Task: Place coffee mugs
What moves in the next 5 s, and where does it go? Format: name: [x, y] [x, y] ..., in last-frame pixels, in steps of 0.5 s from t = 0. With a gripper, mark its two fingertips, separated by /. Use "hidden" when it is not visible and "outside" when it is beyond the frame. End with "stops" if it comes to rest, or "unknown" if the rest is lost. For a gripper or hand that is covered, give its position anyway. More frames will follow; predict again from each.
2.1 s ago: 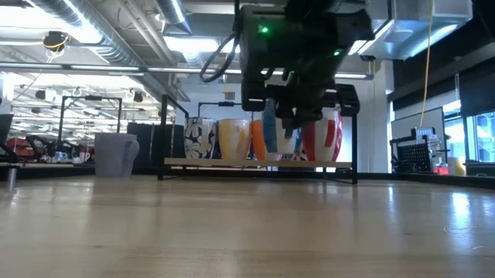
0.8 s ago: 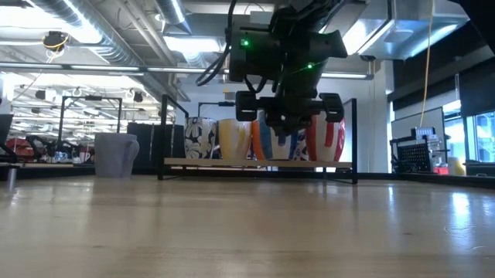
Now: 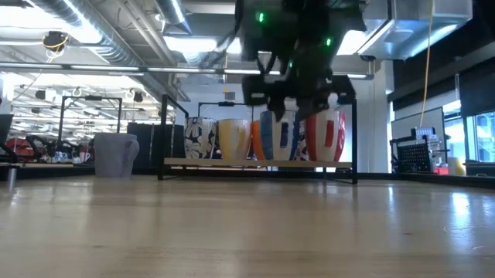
faceted lavender mug: [115, 155] [115, 155] [115, 155] [115, 155] [115, 155] [115, 155] [115, 155] [104, 154] [88, 133] [82, 114] [89, 94]
robot's left gripper: outside outside [147, 24]/[147, 15] [123, 79]/[130, 71] [112, 103]/[120, 102] [113, 128]/[116, 128] [110, 144]/[112, 145] [105, 147]/[105, 148] [91, 124]/[91, 123] [74, 102]/[74, 102] [71, 77]/[69, 75]
robot's right gripper: [277, 116]/[295, 116] [278, 48]/[296, 54] outside outside outside outside outside outside outside outside outside/[299, 10]

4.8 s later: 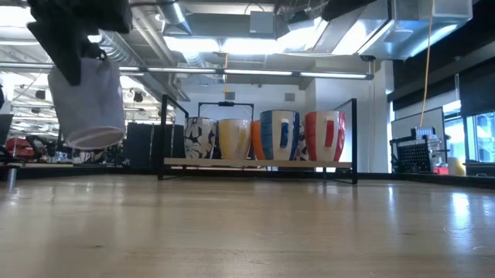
faceted lavender mug: [87, 103] [90, 80] [121, 108] [131, 142] [133, 145] [133, 145] [131, 145] [130, 146] [134, 144] [165, 134] [195, 124]
robot's left gripper: [79, 86]/[78, 84] [70, 60]/[67, 58] [97, 93]/[94, 92] [99, 131]/[94, 131] [114, 80]/[93, 76] outside outside stops
robot's right gripper: outside/[321, 4] outside/[276, 14] outside/[271, 41] outside/[268, 44] outside/[250, 32] outside [65, 15]/[136, 55] [91, 72]/[146, 96] [103, 106]/[142, 120] [125, 108]/[131, 110] [174, 96]/[177, 97]

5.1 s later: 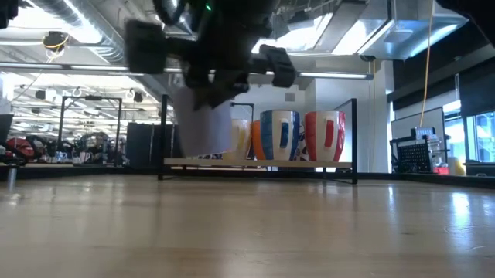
faceted lavender mug: [203, 121] [216, 109] [221, 108] [217, 115] [225, 125] [226, 129] [229, 131] [233, 134] [235, 135] stops
robot's right gripper: [194, 95]/[198, 96] [214, 85]/[216, 85] [219, 89]/[221, 89] [218, 94]/[221, 94] [223, 112]/[225, 112] [218, 104]/[220, 105] [226, 115]/[228, 115] [233, 120]/[236, 120] [235, 121]/[239, 121] [236, 123]/[246, 123] [229, 114]/[248, 116]

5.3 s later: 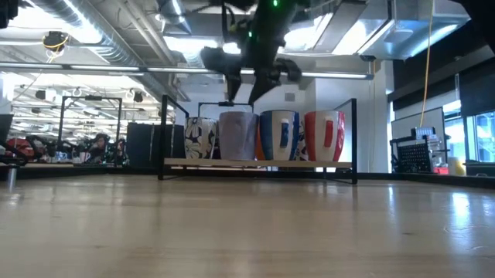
robot's left gripper: outside outside outside outside outside outside outside outside outside outside [92, 125]/[90, 125]
robot's right gripper: [230, 97]/[248, 99] outside/[201, 11] outside outside outside outside outside outside outside outside outside

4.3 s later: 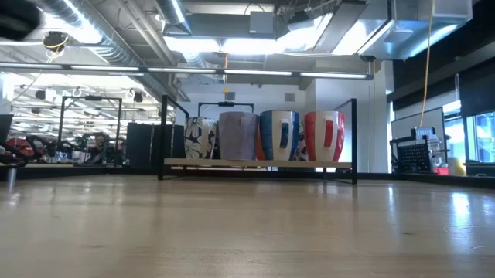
purple and white mug: hidden hidden [41, 126] [54, 131] [54, 131] [54, 131] [54, 131] [60, 132] [97, 95] [145, 102] [184, 110]
robot's left gripper: outside [67, 111]/[64, 110] [106, 133]/[98, 133] [106, 103]/[85, 99] outside outside outside outside outside outside outside
robot's right gripper: outside outside outside outside outside outside/[84, 31] [2, 73]/[70, 107] [32, 102]/[58, 114] [71, 71]/[79, 74] [150, 91]/[154, 92] [173, 95]/[176, 96]

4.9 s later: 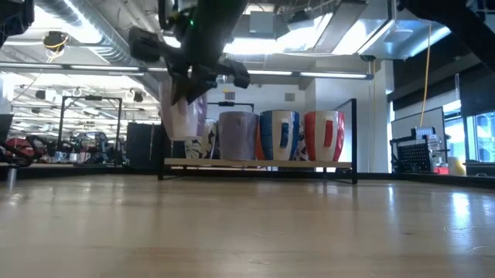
purple and white mug: [183, 108] [187, 116] [192, 124] [196, 132] stops
robot's left gripper: outside outside outside outside outside outside outside outside outside [154, 30]/[154, 30] [151, 43]/[151, 42]
robot's right gripper: [174, 94]/[177, 94] [178, 103]/[181, 104] [183, 120]/[186, 121] [186, 122]/[189, 123] [176, 111]/[193, 116] [170, 28]/[190, 41] outside outside outside [360, 9]/[360, 10] [373, 4]/[372, 5]

